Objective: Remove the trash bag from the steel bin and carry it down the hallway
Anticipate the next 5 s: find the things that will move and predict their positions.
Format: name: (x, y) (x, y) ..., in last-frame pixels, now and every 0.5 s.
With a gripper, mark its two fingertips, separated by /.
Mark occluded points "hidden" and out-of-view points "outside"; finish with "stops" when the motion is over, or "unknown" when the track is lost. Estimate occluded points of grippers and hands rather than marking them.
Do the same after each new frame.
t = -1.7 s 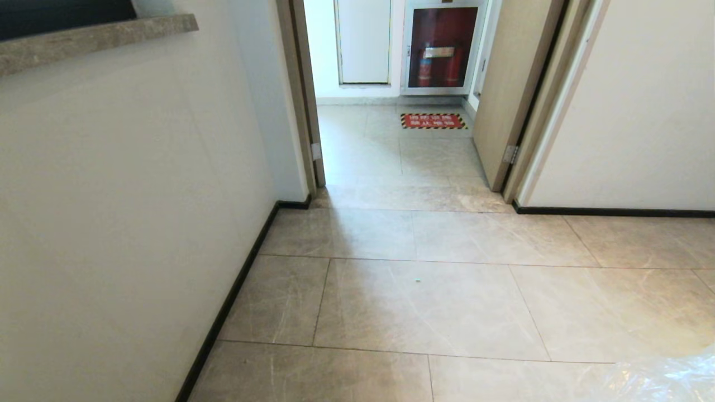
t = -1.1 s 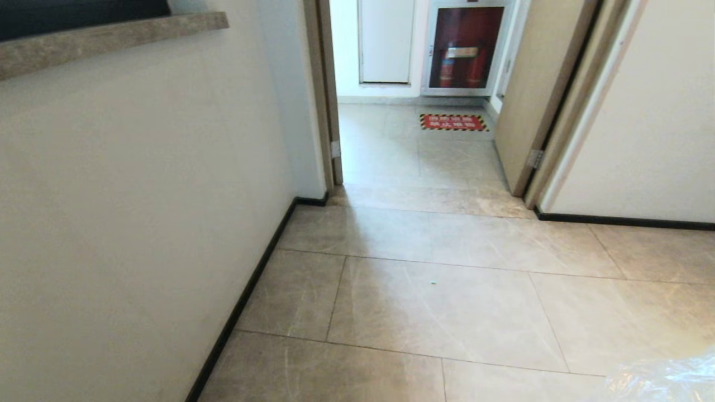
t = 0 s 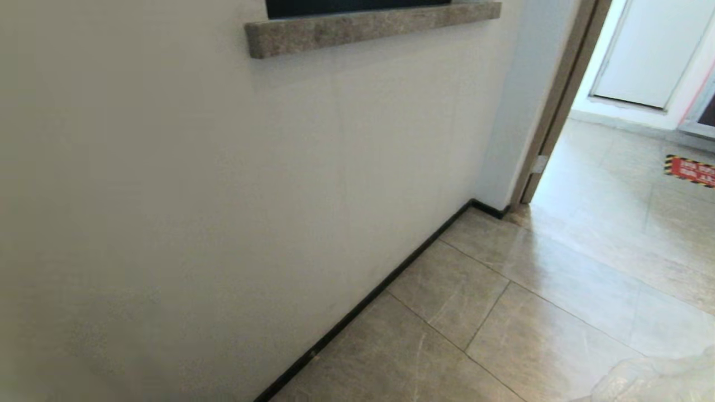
translucent plastic trash bag: (657, 384) (656, 384) (655, 384) (656, 384) (657, 384) (657, 384) (657, 384) (657, 384) (652, 383) (643, 381) (637, 380)

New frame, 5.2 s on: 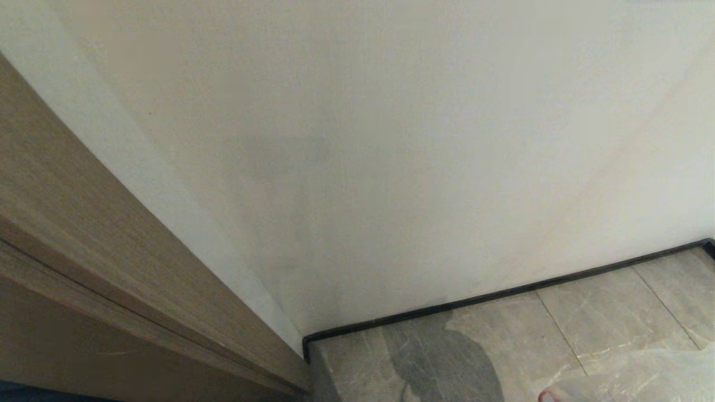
translucent plastic trash bag: (637, 380) (635, 375) (605, 352) (573, 327) (552, 321) (525, 331) (494, 333) (494, 346) stops
robot's right gripper: outside outside outside (589, 261)/(591, 261) (547, 288)/(548, 287) (527, 300)/(527, 299) (510, 301)/(528, 288) (524, 289)/(547, 278) (587, 269)/(588, 268) (695, 362)/(697, 362) outside

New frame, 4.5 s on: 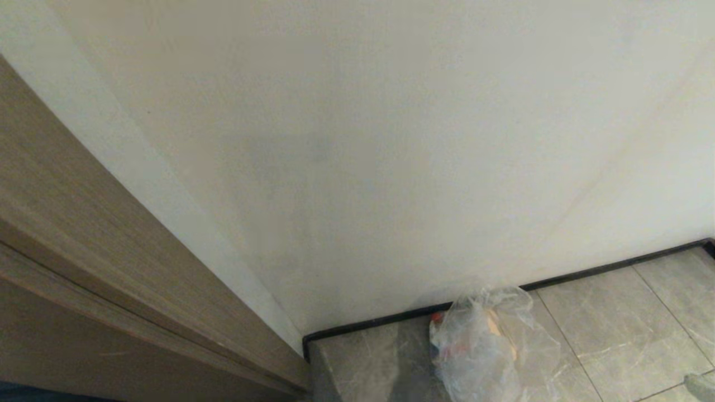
robot's right gripper: (697, 372)/(699, 371) outside outside stops

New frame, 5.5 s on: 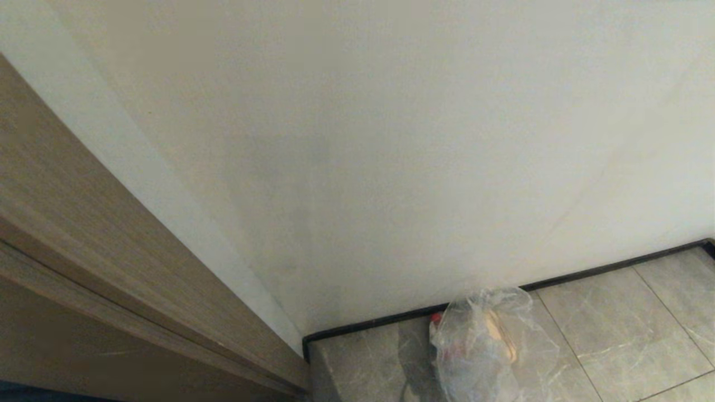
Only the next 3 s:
translucent plastic trash bag: (494, 348) (489, 354) (485, 359) (482, 365) (479, 371) stops

